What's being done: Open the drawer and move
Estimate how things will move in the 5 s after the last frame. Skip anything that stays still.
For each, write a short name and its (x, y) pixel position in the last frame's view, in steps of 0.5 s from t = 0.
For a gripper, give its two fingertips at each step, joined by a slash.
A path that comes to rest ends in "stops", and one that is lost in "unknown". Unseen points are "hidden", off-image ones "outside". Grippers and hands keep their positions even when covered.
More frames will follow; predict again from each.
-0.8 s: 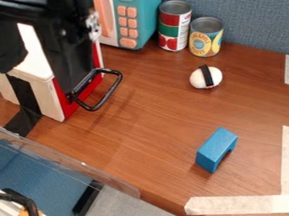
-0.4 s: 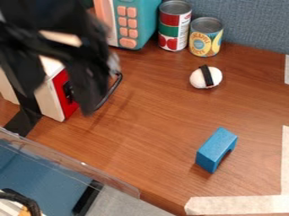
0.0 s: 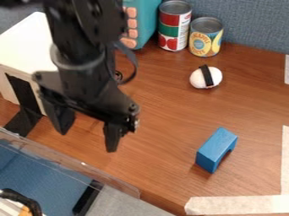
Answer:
wooden drawer with red front and black handle: (57, 73) (57, 73) (57, 73) (57, 73) (57, 73) (57, 73) (57, 73) (57, 73) (60, 73) (71, 77) (84, 81)
black robot gripper: (63, 133)/(111, 151) (81, 121)/(122, 137) (99, 108)/(133, 123) (112, 93)/(142, 106) (113, 93)/(144, 106) (111, 90)/(142, 103) (104, 91)/(135, 105) (100, 96)/(128, 108) (105, 102)/(123, 109) (120, 109)/(129, 112) (135, 113)/(145, 116)

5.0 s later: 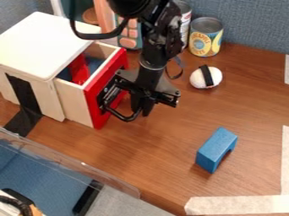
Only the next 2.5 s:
wooden drawer with red front and black handle: (84, 81) (89, 81) (94, 84) (99, 87) (103, 89) (108, 91)
black robot gripper: (135, 113)/(145, 116) (140, 113)/(149, 117) (146, 119)/(156, 122) (151, 124)/(162, 127) (157, 124)/(167, 127) (163, 123)/(173, 126)

